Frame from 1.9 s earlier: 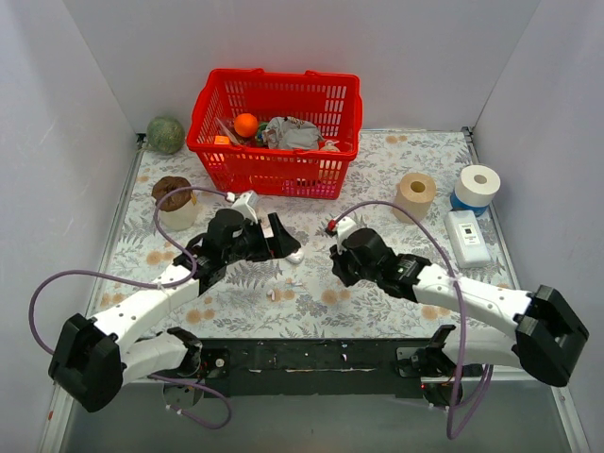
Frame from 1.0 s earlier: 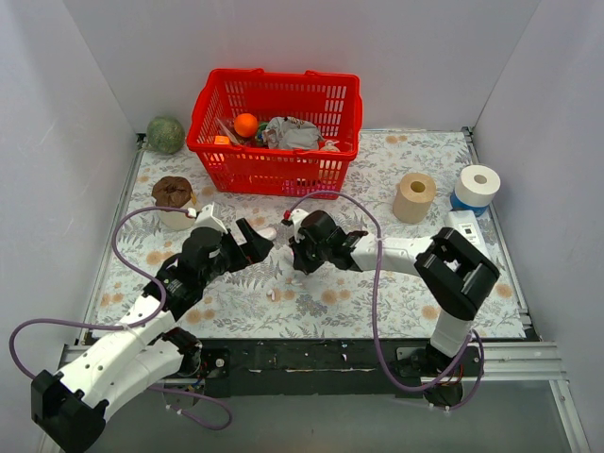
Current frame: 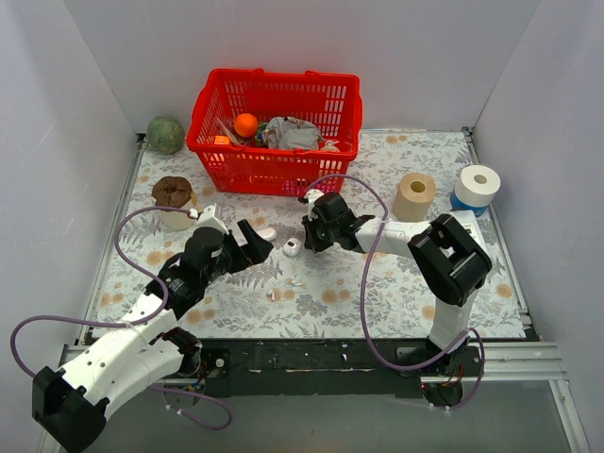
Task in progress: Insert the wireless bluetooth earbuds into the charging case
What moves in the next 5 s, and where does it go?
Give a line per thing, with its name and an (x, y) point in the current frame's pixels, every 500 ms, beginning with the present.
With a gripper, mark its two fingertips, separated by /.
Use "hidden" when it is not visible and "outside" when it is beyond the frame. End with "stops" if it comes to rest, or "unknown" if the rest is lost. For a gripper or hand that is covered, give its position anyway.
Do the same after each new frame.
robot's left gripper: (243, 254)/(271, 244) (239, 253)/(267, 242) (238, 254)/(266, 243) (242, 256)/(269, 244) (272, 239)/(302, 239) (278, 238)/(305, 249) (285, 230)/(310, 246) (286, 231)/(308, 247) (288, 234)/(304, 246) (289, 236)/(303, 247) (298, 245)/(309, 261)
robot's right gripper: (305, 245)/(305, 245) (281, 260)/(281, 260) (288, 256)/(288, 256) (308, 248)/(308, 248) (327, 240)/(327, 240) (347, 258)/(347, 258) (349, 262)/(349, 262) (351, 263)/(351, 263) (352, 265)/(352, 265) (352, 264)/(352, 264) (332, 246)/(347, 235)

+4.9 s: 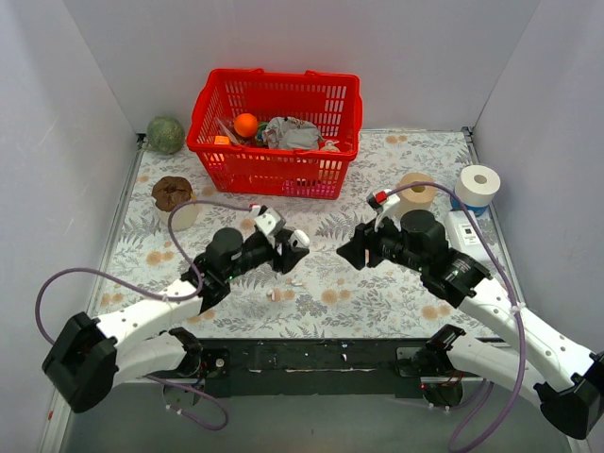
white charging case: (299, 240) (300, 253) (300, 258) (299, 259) (298, 260) (298, 258) (298, 257) (299, 256) (308, 251) (319, 253) (323, 250)
robot's left gripper: (296, 237)/(308, 251) (298, 250)/(309, 269) (299, 251)/(311, 270) (297, 251)/(309, 270) (297, 251)/(309, 269) (296, 249)/(309, 268) (296, 248)/(309, 267) (295, 249)/(308, 267) (292, 234)/(317, 263) (309, 251)/(315, 285) (314, 247)/(320, 275)
robot's right gripper: (337, 249)/(350, 240) (305, 258)/(320, 241) (301, 260)/(316, 247) (301, 257)/(316, 246) (309, 250)/(325, 240) (306, 246)/(317, 237) (305, 248)/(310, 244) (309, 246)/(309, 246) (314, 236)/(314, 236) (322, 237)/(322, 237) (326, 232)/(326, 232)

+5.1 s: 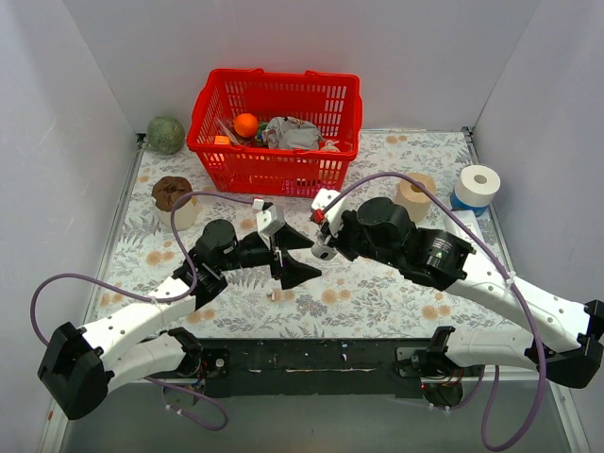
white charging case: (324, 249) (318, 251) (314, 250) (309, 256) (295, 268) (278, 275) (268, 263) (261, 252) (253, 250) (245, 248) (239, 247)
robot's left gripper: (314, 245)/(321, 272) (313, 240)/(323, 264) (319, 251)/(321, 258) (314, 255)/(316, 263) (302, 268)/(304, 278) (286, 278)/(287, 289) (275, 263)/(278, 273) (265, 251)/(270, 258) (258, 250)/(264, 257) (248, 248)/(254, 255) (243, 246)/(249, 253)
robot's right gripper: (324, 232)/(324, 232) (318, 236)/(318, 236) (316, 236)/(316, 236) (311, 242)/(312, 240) (306, 242)/(326, 211) (311, 263)/(324, 243) (326, 269)/(327, 268) (304, 286)/(309, 280) (292, 281)/(294, 279) (275, 295)/(283, 287) (268, 290)/(278, 283)

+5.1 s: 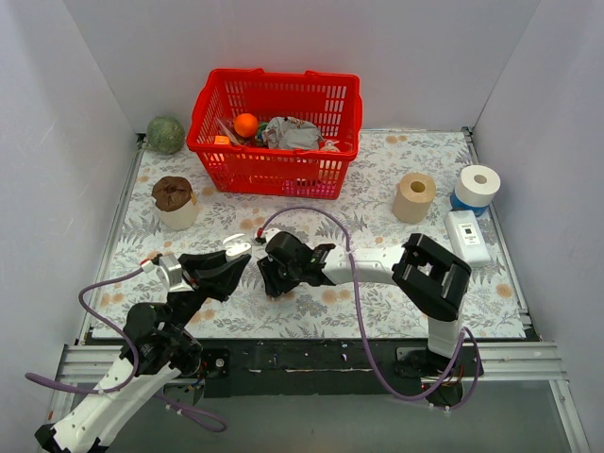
white charging case: (237, 246) (237, 246) (237, 246) (235, 246) (235, 245) (235, 245) (235, 243) (244, 231) (275, 207) (313, 182) (325, 184)
white earbud: (272, 294) (272, 294) (272, 294) (272, 294) hidden hidden hidden hidden hidden (337, 176) (339, 171)
robot's left gripper: (243, 246)/(249, 253) (242, 247)/(248, 254) (242, 247)/(248, 253) (241, 247)/(247, 252) (241, 247)/(247, 252) (240, 246)/(246, 252) (240, 246)/(246, 251) (247, 233)/(253, 238) (282, 209)/(288, 216) (319, 182)/(324, 191) (331, 184)/(335, 193)
robot's right gripper: (267, 292)/(278, 285) (264, 292)/(274, 285) (262, 292)/(272, 285) (262, 291)/(274, 286) (267, 293)/(278, 289) (272, 292)/(276, 290) (290, 287)/(294, 285) (301, 246)/(306, 245) (327, 187)/(333, 184) (338, 175)/(343, 171) (336, 171)/(342, 167)

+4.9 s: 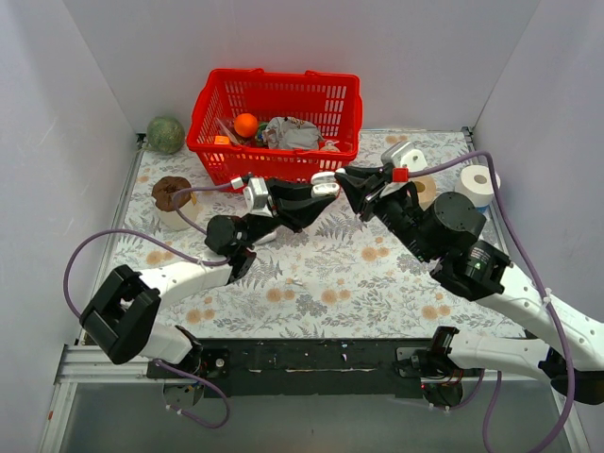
white earbud: (340, 171) (334, 173) (333, 173) (331, 173) (330, 174) (328, 176) hidden hidden hidden hidden hidden
robot's right gripper: (338, 171)/(343, 167) (333, 173)/(338, 169) (332, 172)/(338, 169) (329, 173)/(335, 170) (329, 174)/(334, 170) (325, 180)/(337, 172) (321, 178)/(345, 162) (321, 164)/(350, 149) (332, 172)/(359, 158) (324, 186)/(351, 169) (327, 183)/(355, 167)

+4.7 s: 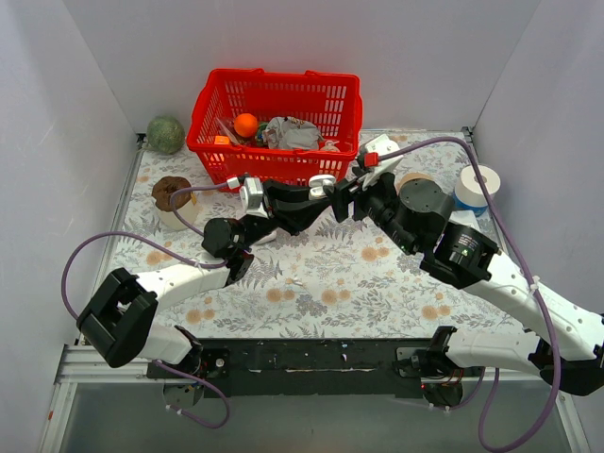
white charging case: (322, 187) (322, 187) (321, 189) (319, 191) (319, 192) (319, 194) (320, 197) (310, 204) (251, 224) (237, 238) (239, 242)
robot's left gripper: (328, 189)/(332, 198) (328, 189)/(331, 198) (327, 189)/(331, 198) (327, 194)/(330, 203) (326, 194)/(329, 203) (326, 197)/(329, 206) (327, 199)/(330, 209) (319, 205)/(322, 214) (263, 220)/(268, 230) (246, 236)/(251, 245) (249, 240)/(254, 249)
robot's right gripper: (325, 185)/(352, 168) (327, 183)/(355, 167) (334, 177)/(362, 160) (324, 180)/(352, 163) (333, 180)/(361, 163) (331, 185)/(359, 168) (323, 189)/(350, 170) (340, 191)/(367, 173) (322, 228)/(344, 214) (310, 277)/(314, 273) (302, 291)/(302, 291)

